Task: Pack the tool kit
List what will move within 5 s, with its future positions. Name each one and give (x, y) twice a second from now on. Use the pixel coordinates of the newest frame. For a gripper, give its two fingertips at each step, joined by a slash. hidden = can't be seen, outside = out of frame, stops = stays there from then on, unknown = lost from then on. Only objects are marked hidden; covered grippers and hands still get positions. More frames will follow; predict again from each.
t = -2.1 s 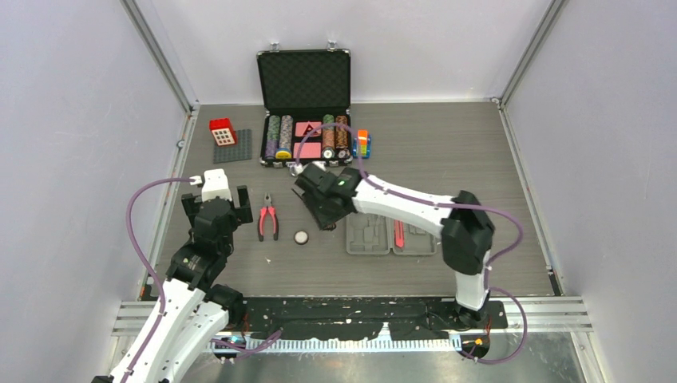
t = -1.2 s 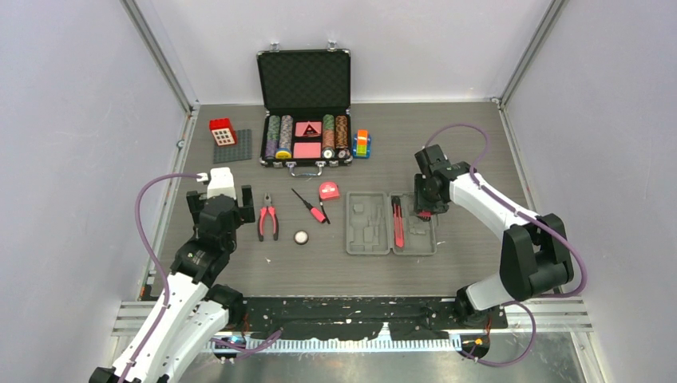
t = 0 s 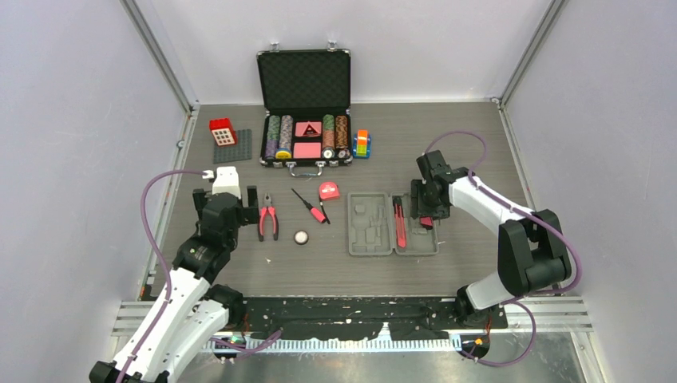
grey tool case: (392, 224) (392, 224) (392, 224) (392, 224) (392, 224) (392, 225) (391, 228) (387, 230) (381, 232) stops
hex key set in red holder: (426, 221) (426, 221) (426, 221) (426, 221) (426, 221) (426, 224) (426, 227) (423, 230) (418, 232) stops
red utility knife: (400, 222) (400, 222) (400, 222) (400, 222) (400, 222) (400, 223) (400, 226) (397, 228) (391, 231) stops
robot's left gripper: (215, 204)/(250, 201) (288, 203)/(317, 206) (336, 214)/(356, 217) (345, 224)/(355, 225) (349, 224)/(353, 224) (350, 224)/(353, 224) (350, 224)/(352, 224) (347, 226)/(348, 226) (340, 229)/(341, 229) stops
robot's right gripper: (416, 217)/(433, 218) (422, 206)/(434, 207) (419, 211)/(427, 212) (422, 218)/(425, 218) (420, 215)/(423, 215) (423, 214)/(427, 214) (424, 227)/(427, 228) (421, 231)/(423, 231) (416, 233)/(422, 233) (411, 236)/(414, 236) (410, 233)/(413, 233)

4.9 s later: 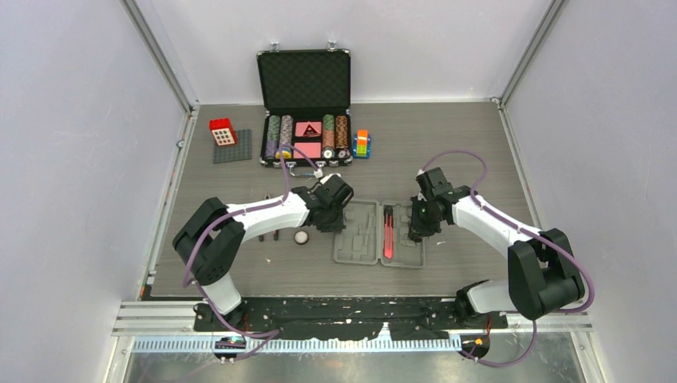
robot's left gripper: (338, 230)/(339, 230) (338, 230)/(339, 230) (338, 230)/(339, 230) (338, 230)/(339, 230) (338, 230)/(339, 230) (337, 230)/(338, 230) (337, 230)/(338, 230) (338, 231)/(339, 231) (338, 230)/(345, 229) (308, 222)/(336, 215) (231, 190)/(264, 180)
robot's right gripper: (410, 235)/(412, 235) (412, 228)/(415, 229) (413, 227)/(415, 228) (412, 231)/(413, 231) (411, 231)/(412, 231) (419, 224)/(420, 224) (417, 232)/(418, 232) (417, 227)/(418, 227) (413, 204)/(419, 204) (384, 199)/(404, 195) (346, 206)/(369, 197)

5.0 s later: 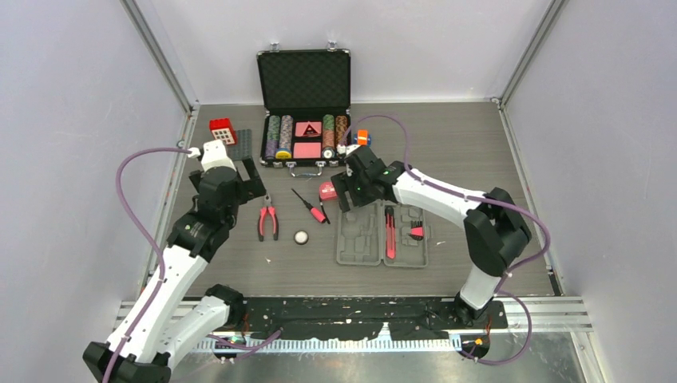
red tape measure: (329, 190) (329, 190) (329, 190) hidden (351, 193) (348, 201) (345, 210) (342, 216) (336, 209) (326, 189) (322, 167)
robot's left gripper: (224, 185)/(258, 176) (216, 183)/(252, 176) (215, 182)/(250, 176) (230, 181)/(264, 178) (277, 168)/(303, 173) (327, 196)/(340, 201) (342, 205)/(351, 207) (346, 209)/(353, 211) (343, 209)/(345, 210) (322, 190)/(325, 191) (320, 169)/(324, 171)
robot's right gripper: (342, 207)/(365, 197) (320, 197)/(344, 188) (319, 196)/(337, 190) (318, 175)/(335, 164) (346, 200)/(356, 179) (351, 214)/(354, 188) (349, 222)/(347, 197) (349, 224)/(346, 199) (344, 223)/(343, 197) (341, 180)/(368, 160) (331, 166)/(352, 176)

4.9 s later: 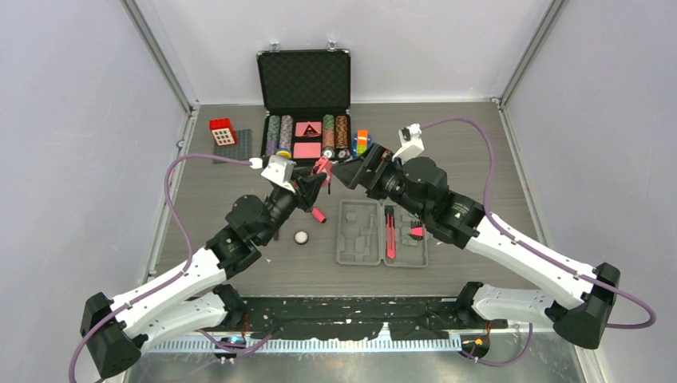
red tape measure: (323, 167) (318, 168) (317, 169) (319, 172) (320, 173) (342, 172) (378, 184) (399, 219) (414, 248) stops
robot's left gripper: (320, 170)/(324, 172) (318, 166)/(323, 168) (316, 167)/(321, 169) (316, 168)/(321, 170) (319, 170)/(323, 172) (314, 172)/(335, 182) (316, 191)/(341, 199) (321, 215)/(346, 220) (319, 223)/(344, 228) (322, 222)/(346, 226) (332, 220)/(348, 221)
robot's right gripper: (333, 168)/(355, 175) (316, 158)/(330, 173) (316, 159)/(329, 174) (316, 161)/(328, 174) (316, 163)/(325, 172) (332, 165)/(344, 172) (387, 171)/(406, 171) (399, 219)/(419, 217) (403, 242)/(423, 240) (402, 240)/(426, 237) (406, 238)/(421, 236)

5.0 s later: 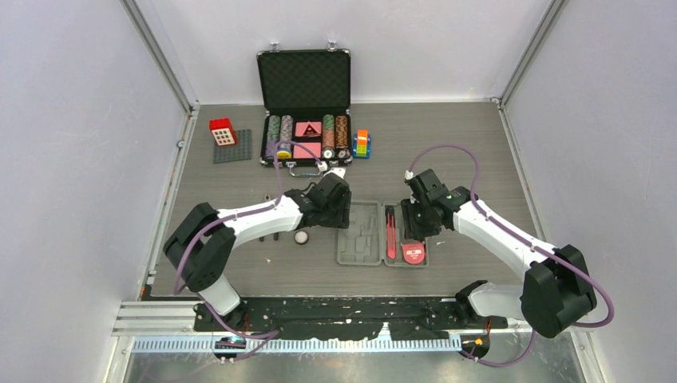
grey tool case: (382, 234) (378, 235) (372, 233) (371, 233) stops
red tape measure: (414, 253) (411, 256) (403, 251) (402, 249) (401, 248) (402, 244) stops
red utility knife: (390, 233) (387, 234) (381, 232) (378, 230) (378, 229) (378, 226) stops
robot's left gripper: (334, 221)/(348, 222) (334, 226)/(340, 225) (331, 228)/(333, 228) stops
robot's right gripper: (406, 237)/(417, 236) (406, 244)/(413, 243) (398, 232)/(410, 230) (398, 232)/(410, 230) (402, 239)/(409, 238) (399, 236)/(412, 233) (387, 235)/(401, 229) (393, 242)/(402, 237) (390, 232)/(402, 227) (400, 244)/(410, 241) (399, 243)/(408, 242)

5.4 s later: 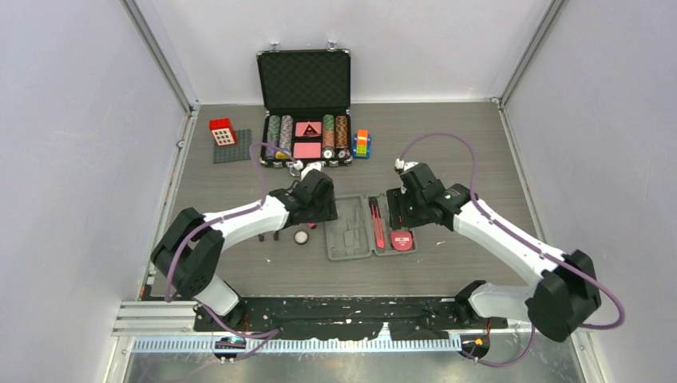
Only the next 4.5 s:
black tape roll: (301, 237) (301, 237) (301, 237) (301, 237) (317, 216) (339, 200) (350, 194) stops
robot's left gripper: (320, 215)/(335, 213) (287, 212)/(317, 209) (287, 234)/(310, 234) (297, 236)/(309, 236) (307, 218)/(318, 218) (339, 195)/(345, 196) (350, 191)/(351, 191) stops
robot's right gripper: (391, 224)/(410, 220) (392, 208)/(416, 203) (392, 208)/(416, 203) (391, 209)/(416, 205) (374, 202)/(396, 195) (357, 207)/(368, 184) (352, 210)/(355, 177) (352, 210)/(352, 179) (351, 208)/(351, 182) (351, 204)/(351, 185)

